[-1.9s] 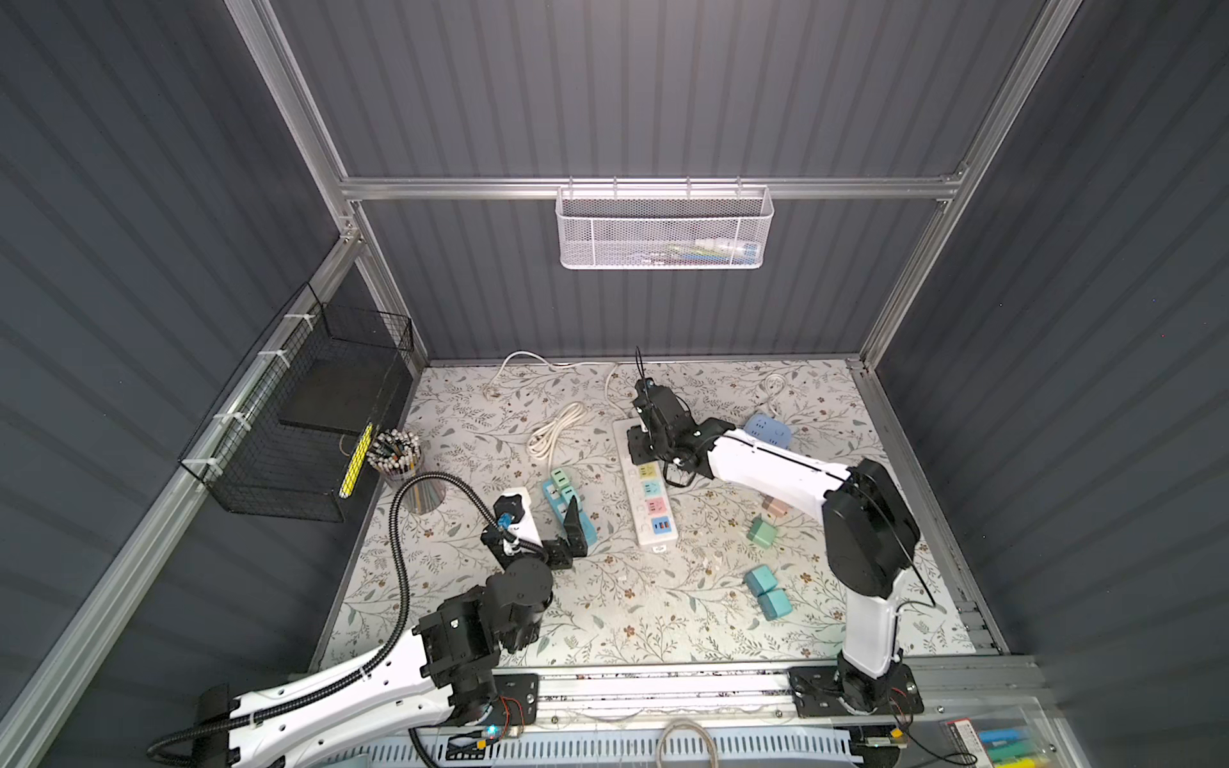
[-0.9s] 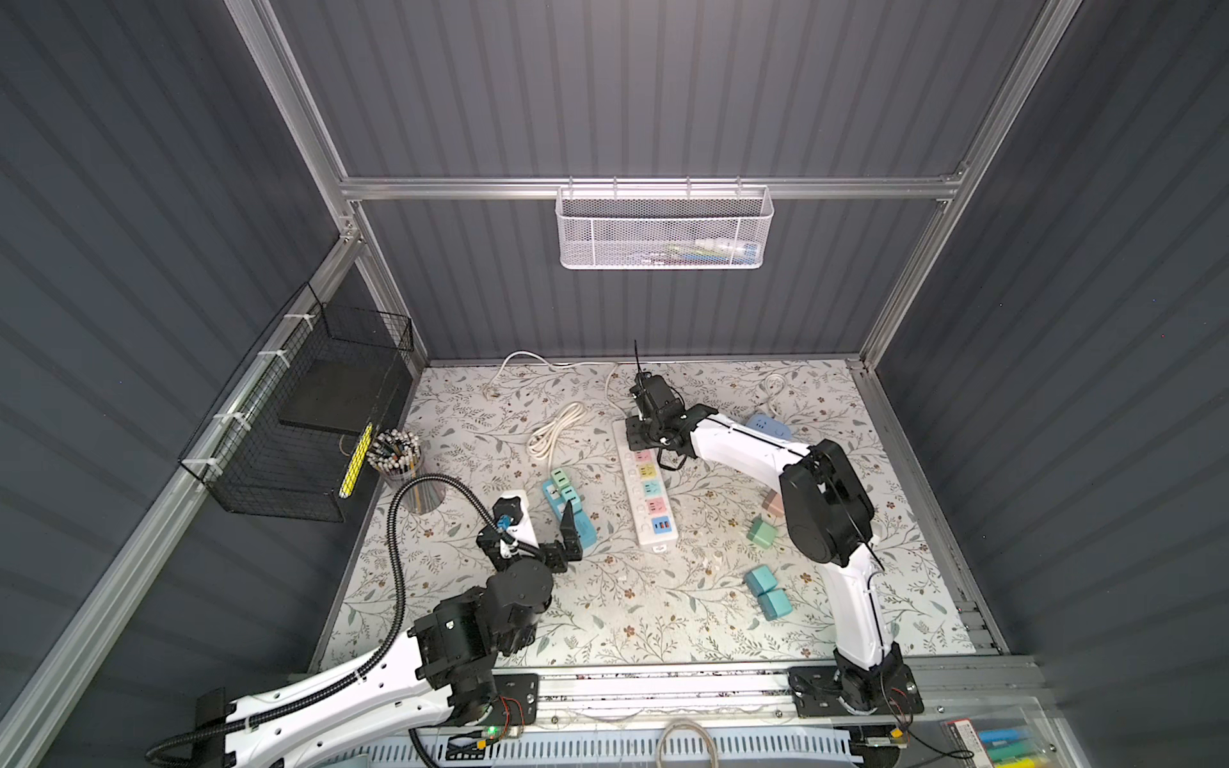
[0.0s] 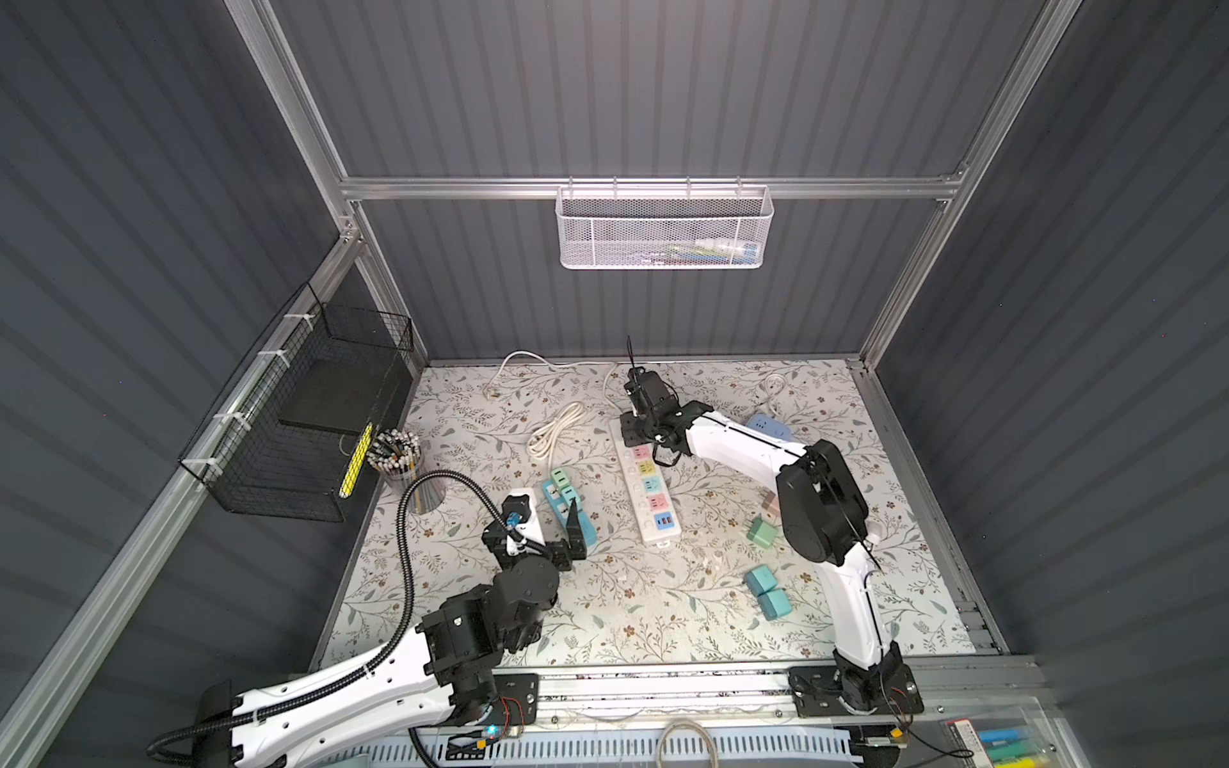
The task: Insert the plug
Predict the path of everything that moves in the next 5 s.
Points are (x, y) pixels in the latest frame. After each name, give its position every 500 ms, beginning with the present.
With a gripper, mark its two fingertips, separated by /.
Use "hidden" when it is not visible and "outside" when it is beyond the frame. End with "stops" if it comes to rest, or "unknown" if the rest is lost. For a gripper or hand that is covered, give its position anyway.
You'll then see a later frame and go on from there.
robot's right gripper: (626, 426)/(637, 424) (626, 425)/(637, 422) (630, 426)/(642, 424) (633, 426)/(644, 424) (632, 431)/(643, 429) (627, 429)/(639, 427) (628, 434)/(639, 431) (627, 436)/(638, 433) (623, 446)/(645, 439) (632, 409)/(654, 404) (633, 423)/(653, 419)

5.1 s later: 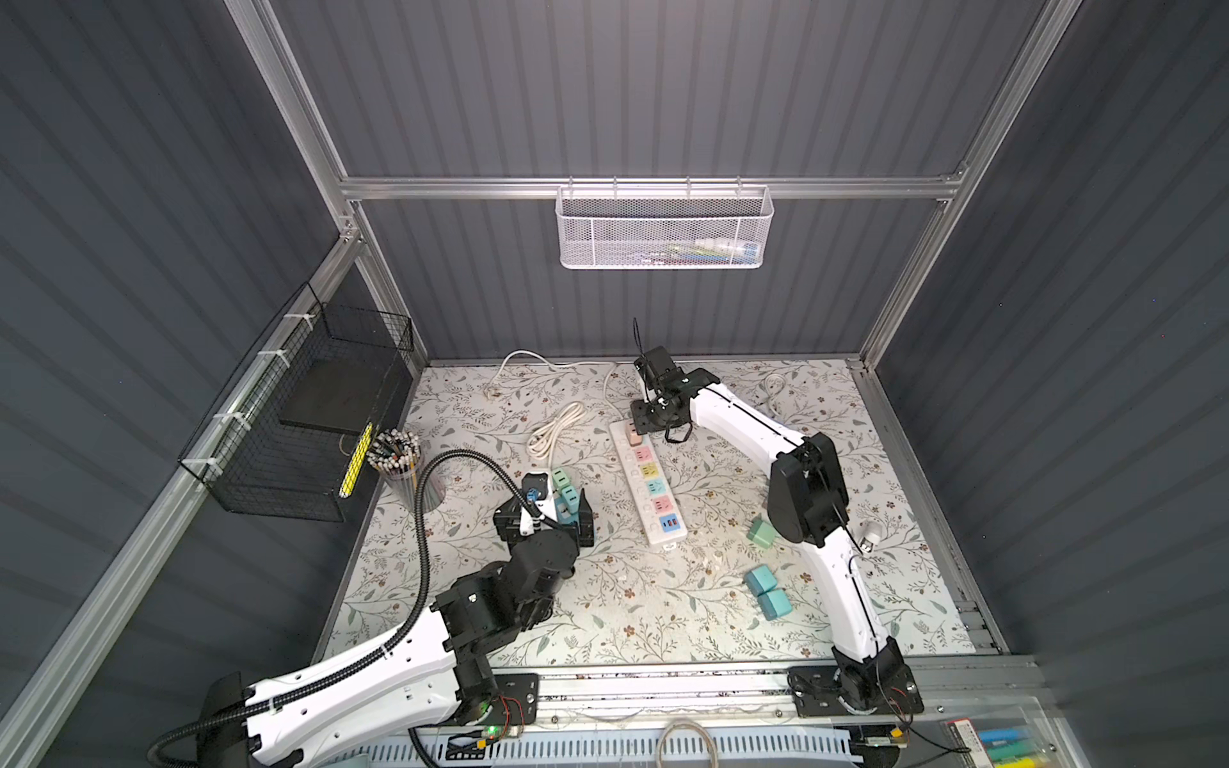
green plug: (762, 532) (762, 532) (762, 532) hidden hidden hidden hidden hidden hidden (636, 572) hidden
robot's left gripper: (523, 491)/(581, 492) (581, 439)/(639, 453) (628, 416)/(679, 437) (630, 431)/(678, 454) (633, 433)/(681, 457) (633, 432)/(680, 456) (599, 420)/(651, 437) (526, 481)/(582, 482) (525, 491)/(581, 493) (572, 528)/(611, 535) (613, 560)/(645, 584)
robot's right gripper: (633, 425)/(654, 420) (686, 428)/(721, 426) (756, 515)/(791, 524) (747, 529)/(776, 538) (751, 528)/(775, 536) (742, 528)/(766, 534) (690, 552)/(712, 548) (626, 571)/(646, 560) (622, 582)/(648, 566) (674, 542)/(705, 531) (700, 514)/(739, 511)

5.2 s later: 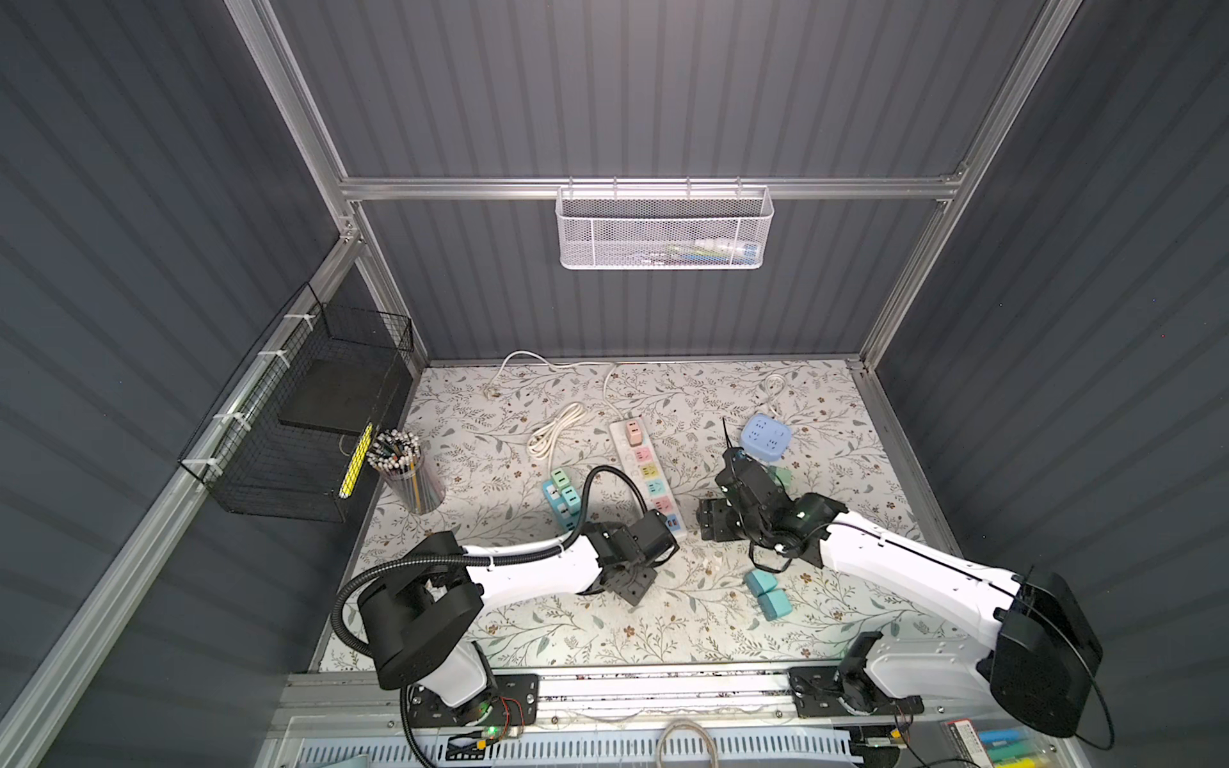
green plug: hidden hidden hidden hidden (657, 511) (662, 504) (666, 495) (664, 480) hidden hidden hidden
robot's left gripper: (616, 564)/(641, 583) (613, 560)/(638, 577) (617, 568)/(635, 580) (622, 562)/(640, 574) (645, 509)/(663, 523) (655, 497)/(673, 512) (657, 497)/(674, 512) (584, 488)/(634, 500) (521, 505)/(570, 493) stops
robot's right gripper: (698, 514)/(736, 512) (692, 517)/(729, 514) (690, 517)/(726, 514) (687, 514)/(723, 511) (675, 495)/(699, 492) (659, 503)/(675, 500) (654, 500)/(664, 498) (654, 472)/(665, 469) (642, 460)/(654, 457) (632, 447)/(644, 444) (633, 446)/(645, 443)

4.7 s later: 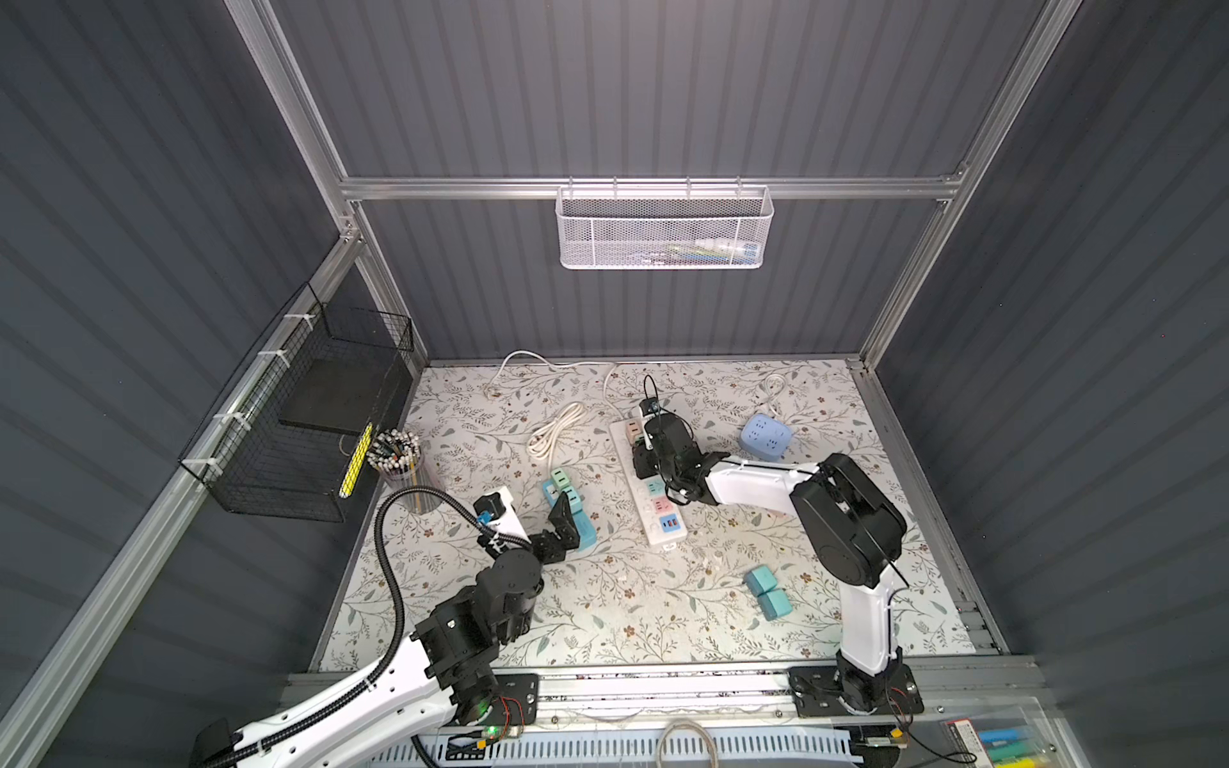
robot's left gripper: (515, 507)/(566, 495) (515, 506)/(566, 496) (515, 505)/(567, 495) (517, 506)/(567, 496) (523, 505)/(574, 499) (526, 504)/(577, 499) (530, 504)/(581, 500) (546, 496)/(598, 496) (574, 495)/(626, 496) (581, 502)/(632, 504) (582, 503)/(633, 506)
robot's right gripper: (633, 447)/(644, 444) (635, 447)/(646, 444) (633, 446)/(645, 444) (631, 449)/(643, 446) (623, 465)/(647, 457) (631, 429)/(656, 423) (639, 443)/(663, 439) (695, 443)/(729, 444) (773, 494)/(804, 506) (763, 494)/(792, 507) (768, 495)/(793, 507)

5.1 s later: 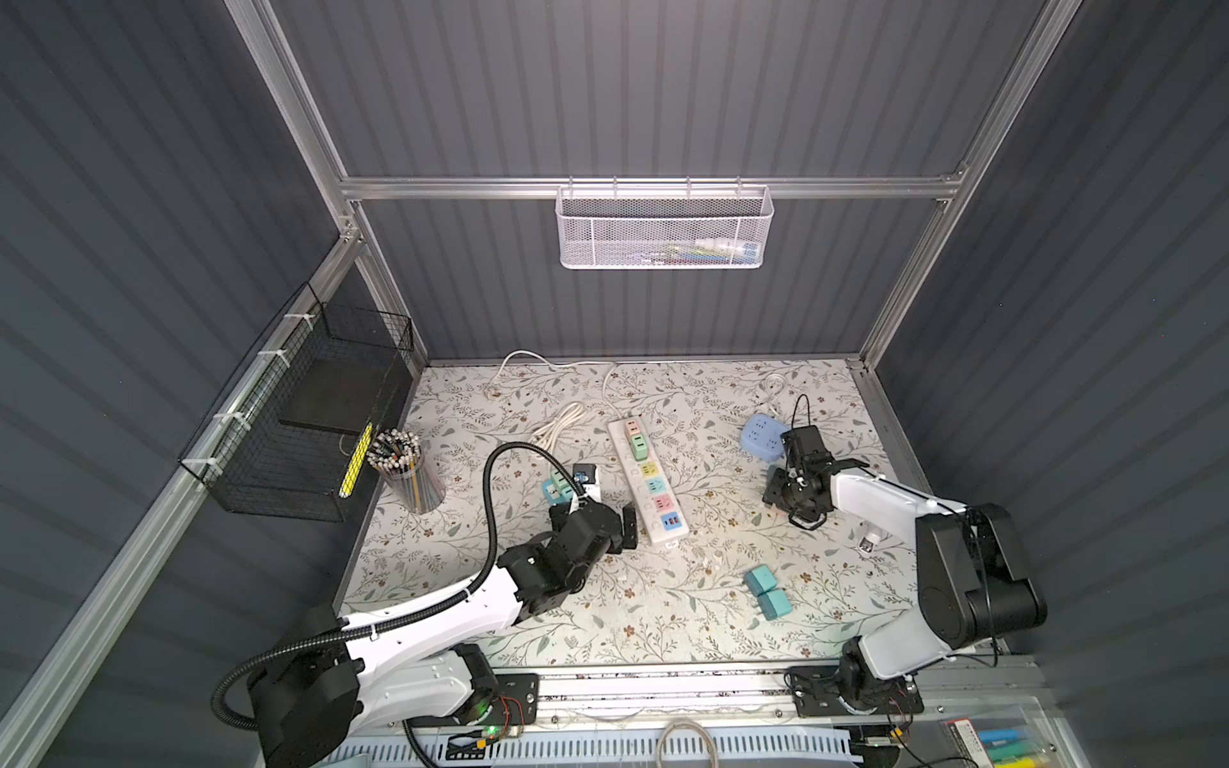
pink plug: hidden hidden hidden hidden hidden (703, 570) hidden hidden (722, 547) (691, 526) (677, 514)
robot's left gripper: (582, 503)/(633, 506) (582, 502)/(633, 504) (571, 498)/(623, 500) (577, 503)/(627, 513) (591, 502)/(640, 518) (655, 530)/(688, 561) (684, 561)/(704, 596) (691, 566)/(705, 592) (701, 556)/(713, 575) (672, 523)/(689, 540) (667, 505)/(685, 521)
robot's right gripper: (769, 496)/(792, 507) (766, 497)/(787, 506) (743, 501)/(764, 506) (692, 575)/(712, 567) (691, 578)/(717, 565) (744, 518)/(772, 520) (754, 505)/(782, 512) (751, 504)/(778, 511) (748, 505)/(774, 511) (727, 489)/(746, 490) (680, 502)/(697, 495)

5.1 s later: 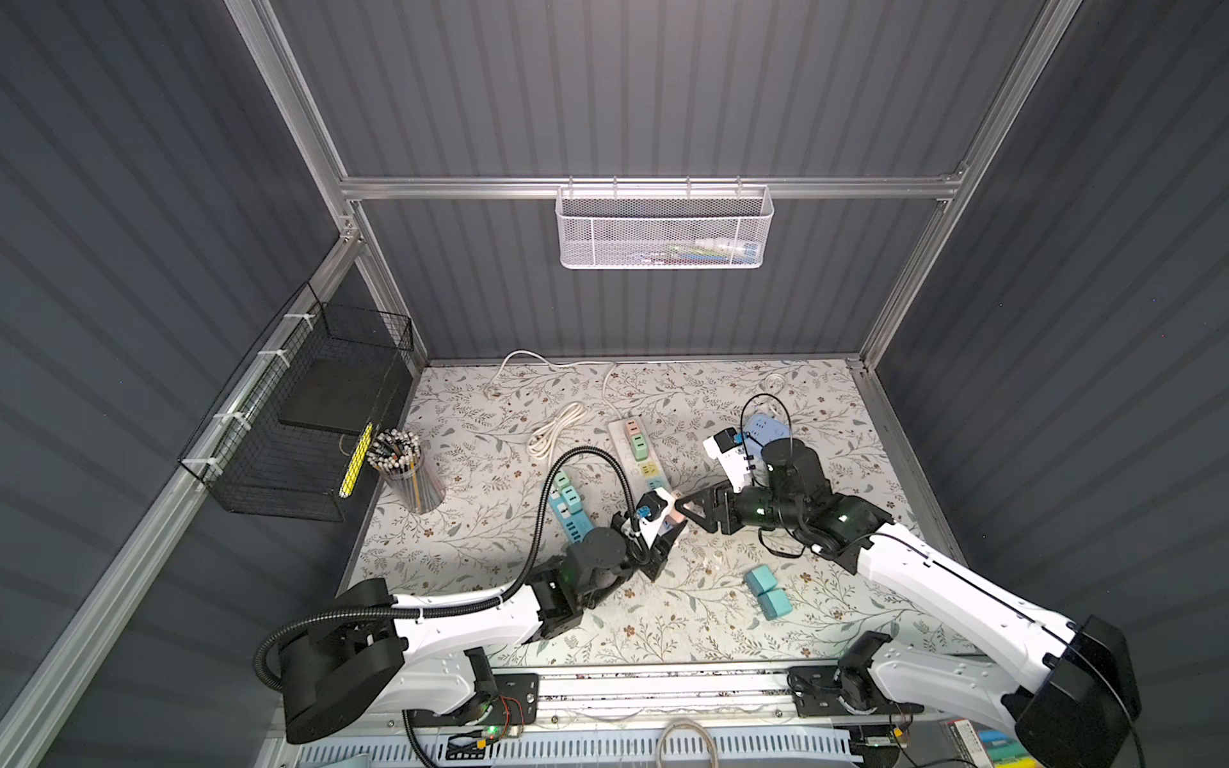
pink plug: (676, 513) (674, 497) (671, 482) hidden hidden hidden hidden hidden hidden hidden (645, 465)
robot's left gripper: (667, 506)/(685, 522) (666, 506)/(684, 523) (600, 481)/(653, 501) (517, 520)/(571, 509) (508, 519)/(563, 506) (511, 514)/(566, 503) stops
robot's right gripper: (677, 505)/(693, 498) (670, 505)/(678, 501) (667, 487)/(677, 482) (649, 467)/(660, 463) (640, 461)/(652, 457) (643, 458)/(654, 454) (641, 461)/(652, 457) (638, 461)/(650, 457) (637, 463)/(649, 459) (636, 475)/(661, 466) (643, 445)/(669, 439)

